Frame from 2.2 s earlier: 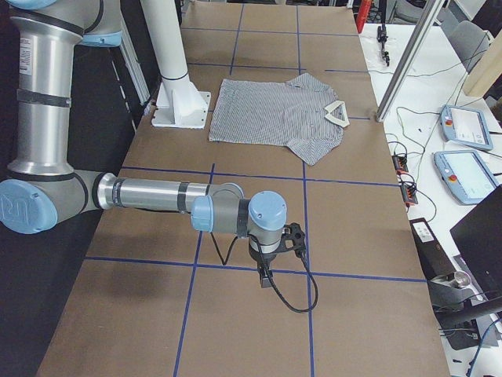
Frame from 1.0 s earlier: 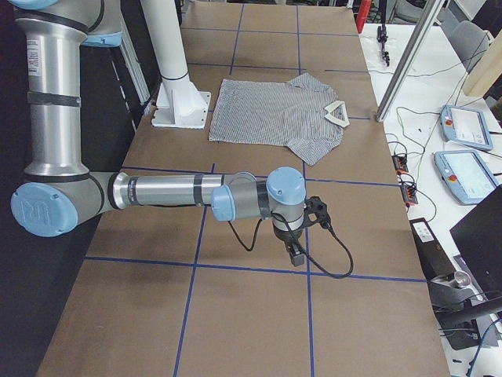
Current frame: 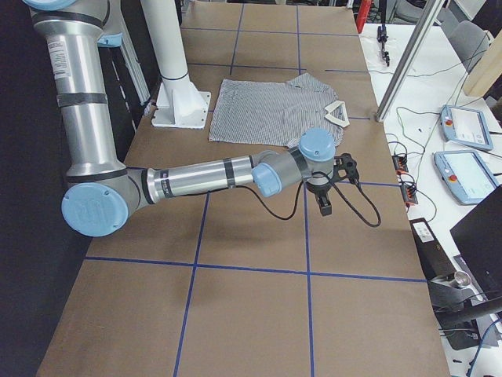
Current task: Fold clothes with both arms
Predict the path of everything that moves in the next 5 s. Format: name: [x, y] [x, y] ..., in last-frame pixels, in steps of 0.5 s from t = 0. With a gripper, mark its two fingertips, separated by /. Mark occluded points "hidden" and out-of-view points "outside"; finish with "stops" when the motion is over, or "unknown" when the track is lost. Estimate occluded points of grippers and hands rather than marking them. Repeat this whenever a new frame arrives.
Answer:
robot's right gripper: [315, 187]/[324, 211] [326, 154]/[328, 173] [321, 144]/[321, 157] [317, 151]/[316, 162] [313, 157]/[313, 167] [311, 159]/[311, 168] [311, 161]/[311, 166] [314, 155]/[314, 155] [319, 130]/[319, 130] [319, 115]/[319, 116] [315, 114]/[315, 115]

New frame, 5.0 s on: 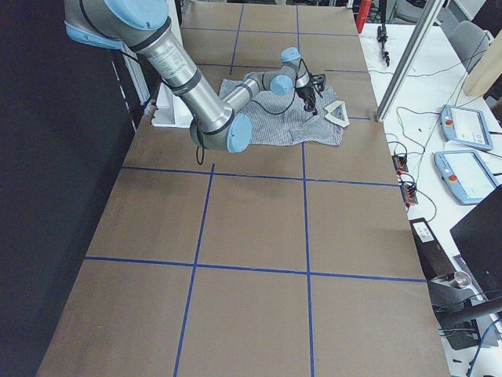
robot's left gripper: outside outside outside/[309, 2] [316, 26]/[311, 31] [314, 55]/[313, 60] [311, 68]/[310, 72] [308, 72]/[308, 76] stops
robot's right gripper: [316, 114]/[315, 115] [319, 105]/[318, 113] [334, 106]/[336, 120] [344, 136]/[351, 152] [343, 156]/[351, 175] stops

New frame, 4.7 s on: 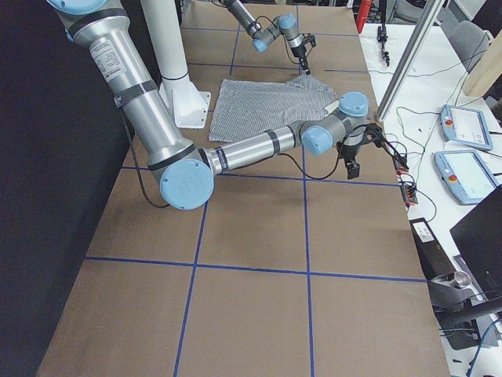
robot's left gripper: [308, 75]/[308, 76] [308, 73]/[308, 76] [308, 73]/[308, 76] [307, 73]/[307, 77] [307, 74]/[307, 77] [307, 76]/[307, 76] [307, 76]/[307, 76] [305, 86]/[305, 86] [309, 93]/[309, 93] [308, 92]/[309, 97] [298, 80]/[297, 88]
robot's right gripper: [342, 159]/[350, 178] [342, 159]/[350, 178] [342, 159]/[350, 178] [341, 160]/[350, 179] [341, 160]/[350, 179] [341, 161]/[349, 180] [341, 161]/[349, 179] [341, 160]/[349, 179] [341, 160]/[349, 178] [340, 156]/[348, 174] [316, 133]/[320, 151]

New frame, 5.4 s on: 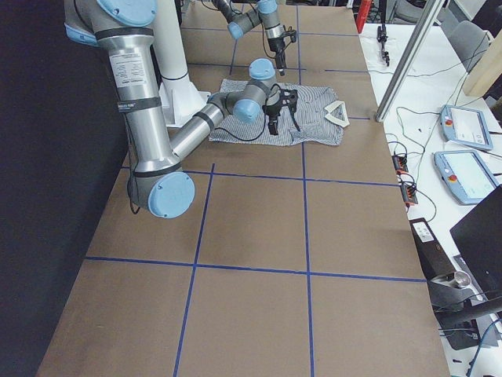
robot's left gripper: [285, 70]/[283, 77] [262, 67]/[260, 72] [239, 73]/[239, 79] [230, 77]/[230, 83] [228, 79]/[228, 85] stops
robot's right gripper: [279, 117]/[277, 135] [240, 118]/[233, 133] [225, 120]/[218, 135] stops

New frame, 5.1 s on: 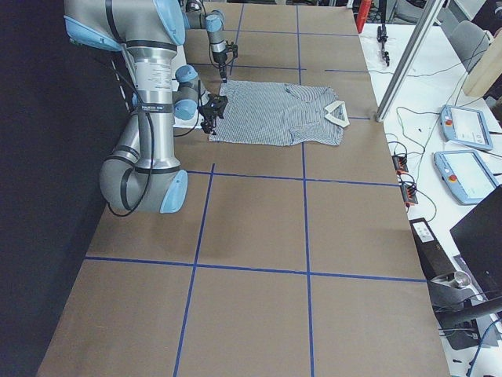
robot's left gripper: [226, 81]/[225, 85] [225, 82]/[225, 85] [225, 83]/[225, 84] [224, 84]/[224, 84] [224, 84]/[224, 84] [224, 84]/[224, 84] [224, 84]/[224, 84] [219, 68]/[218, 69] [223, 44]/[223, 44] [255, 43]/[255, 44] [287, 51]/[287, 52]
robot's right gripper: [222, 120]/[215, 135] [222, 120]/[215, 135] [222, 120]/[216, 135] [219, 124]/[213, 139] [214, 134]/[210, 143] [213, 137]/[210, 143] [212, 138]/[212, 138] [211, 125]/[211, 125] [209, 98]/[209, 98] [240, 90]/[240, 91] [286, 101]/[286, 102]

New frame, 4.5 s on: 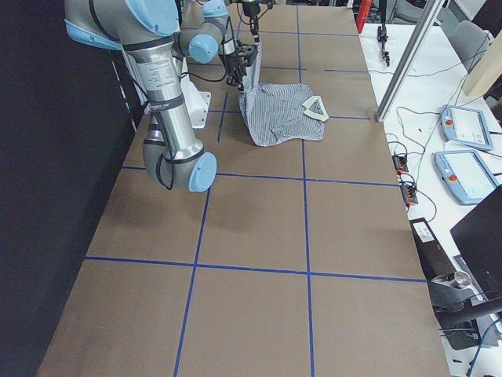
striped polo shirt: [279, 108] [286, 110] [290, 111] stops
robot's left gripper: [257, 44]/[257, 44] [288, 52]/[288, 52] [303, 67]/[303, 68] [305, 77]/[305, 78] [303, 76]/[303, 79] [298, 64]/[295, 73] [275, 70]/[274, 76] [266, 80]/[266, 83] [261, 82]/[261, 86] stops
robot's right gripper: [242, 91]/[242, 91] [288, 102]/[288, 102] [316, 119]/[315, 119] [321, 132]/[321, 132] [322, 134]/[321, 139] [327, 137]/[327, 152] stops

